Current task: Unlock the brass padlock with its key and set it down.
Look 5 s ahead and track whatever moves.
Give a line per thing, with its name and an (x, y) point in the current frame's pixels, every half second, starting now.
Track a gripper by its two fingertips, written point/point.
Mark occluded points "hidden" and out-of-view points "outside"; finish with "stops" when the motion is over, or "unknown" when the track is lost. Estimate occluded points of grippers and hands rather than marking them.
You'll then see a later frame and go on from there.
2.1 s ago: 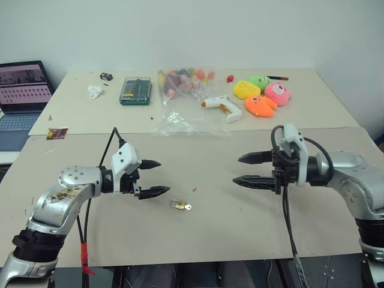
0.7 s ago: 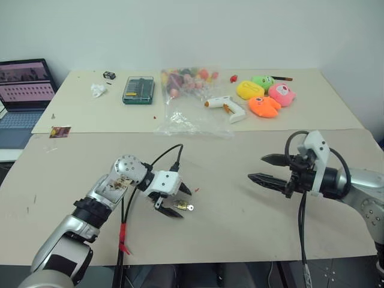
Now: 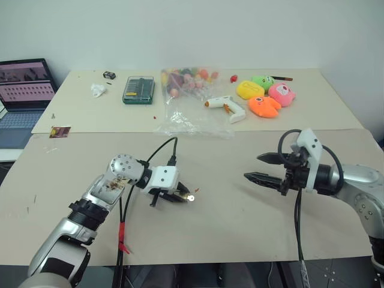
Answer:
brass padlock: (182, 195) (186, 169) (190, 176) (193, 181) (195, 178) (196, 176) (196, 174) (195, 173) (194, 169) (194, 163) (193, 166)
small silver key: (191, 198) (195, 169) (200, 175) (203, 180) (204, 177) (205, 175) (205, 174) (204, 173) (204, 169) (203, 163) (202, 166)
left gripper: (190, 193)/(187, 201) (193, 173)/(192, 164) (197, 178)/(197, 170) (200, 182)/(199, 175) (202, 180)/(201, 171) (203, 178)/(203, 169) (202, 177)/(201, 168) (201, 176)/(200, 167) (201, 171)/(200, 163) (200, 165)/(199, 157) (200, 169)/(198, 160)
right gripper: (256, 157)/(244, 175) (250, 170)/(242, 184) (221, 176)/(213, 193) (212, 170)/(203, 187) (205, 175)/(202, 180) (205, 175)/(203, 178) (206, 174)/(204, 177) (206, 174)/(205, 176) (206, 174)/(205, 176) (208, 174)/(208, 176) (219, 172)/(218, 175)

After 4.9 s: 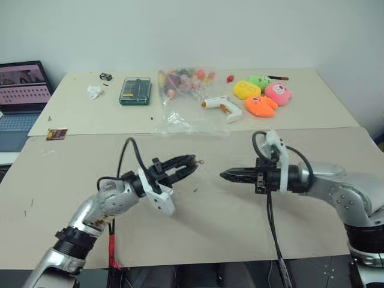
brass padlock: (191, 162) (200, 181) (194, 182) (191, 181) (189, 179) (190, 179) (189, 176) (188, 164) (197, 166) (200, 168) (198, 169)
small silver key: (200, 162) (209, 182) (203, 182) (199, 181) (198, 179) (197, 179) (197, 178) hidden hidden hidden hidden
left gripper: (198, 166)/(196, 156) (206, 185)/(205, 175) (200, 185)/(199, 176) (197, 184)/(195, 174) (196, 182)/(194, 173) (196, 182)/(194, 172) (195, 179)/(194, 170) (193, 166)/(192, 159) (202, 169)/(200, 157) (206, 173)/(205, 162) (204, 178)/(200, 161)
right gripper: (220, 173)/(220, 175) (214, 167)/(211, 172) (211, 176)/(208, 181) (207, 179)/(203, 185) (200, 178)/(197, 183) (197, 177)/(195, 181) (195, 175)/(194, 176) (192, 163)/(192, 165) (200, 164)/(195, 173) stops

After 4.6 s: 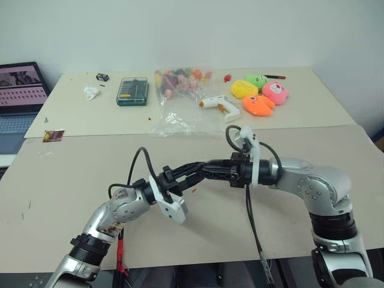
brass padlock: (200, 168) (198, 170) (196, 171) (208, 172) (207, 175) (209, 175) (209, 176) (208, 178) (209, 183) (213, 187) (214, 186)
left gripper: (206, 173)/(205, 162) (203, 179)/(198, 161) (200, 186)/(192, 160) (180, 162)/(167, 142) (194, 165)/(193, 162) (200, 179)/(198, 176) (201, 178)/(199, 175) (205, 179)/(204, 176) (204, 179)/(203, 177) (203, 177)/(201, 175) (209, 185)/(208, 183)
right gripper: (203, 164)/(199, 172) (201, 166)/(197, 173) (199, 168)/(196, 174) (212, 169)/(208, 175) (211, 173)/(207, 179) (212, 172)/(209, 179) (212, 173)/(209, 180) (211, 175)/(207, 182) (212, 180)/(208, 186) (216, 184)/(213, 191) (217, 183)/(213, 189)

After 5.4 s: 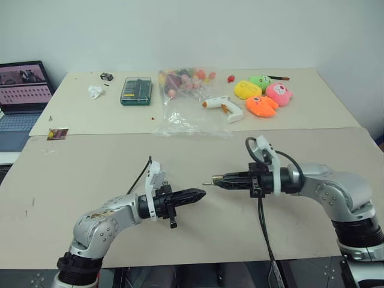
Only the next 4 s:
brass padlock: (215, 181) (215, 181) (211, 184) (211, 183) (213, 175) (223, 170) (205, 186) (209, 191) (205, 191)
left gripper: (206, 193)/(205, 191) (196, 172)/(195, 169) (203, 178)/(202, 175) (205, 184)/(204, 181) (199, 193)/(197, 190) (184, 196)/(177, 184) (177, 193)/(165, 165) (179, 187)/(165, 160) (175, 167)/(161, 143)
right gripper: (217, 177)/(214, 184) (218, 178)/(214, 184) (213, 181)/(209, 188) (212, 179)/(209, 185) (215, 170)/(211, 177) (225, 166)/(222, 171) (206, 181)/(205, 185) (217, 177)/(216, 184) (239, 155)/(240, 179)

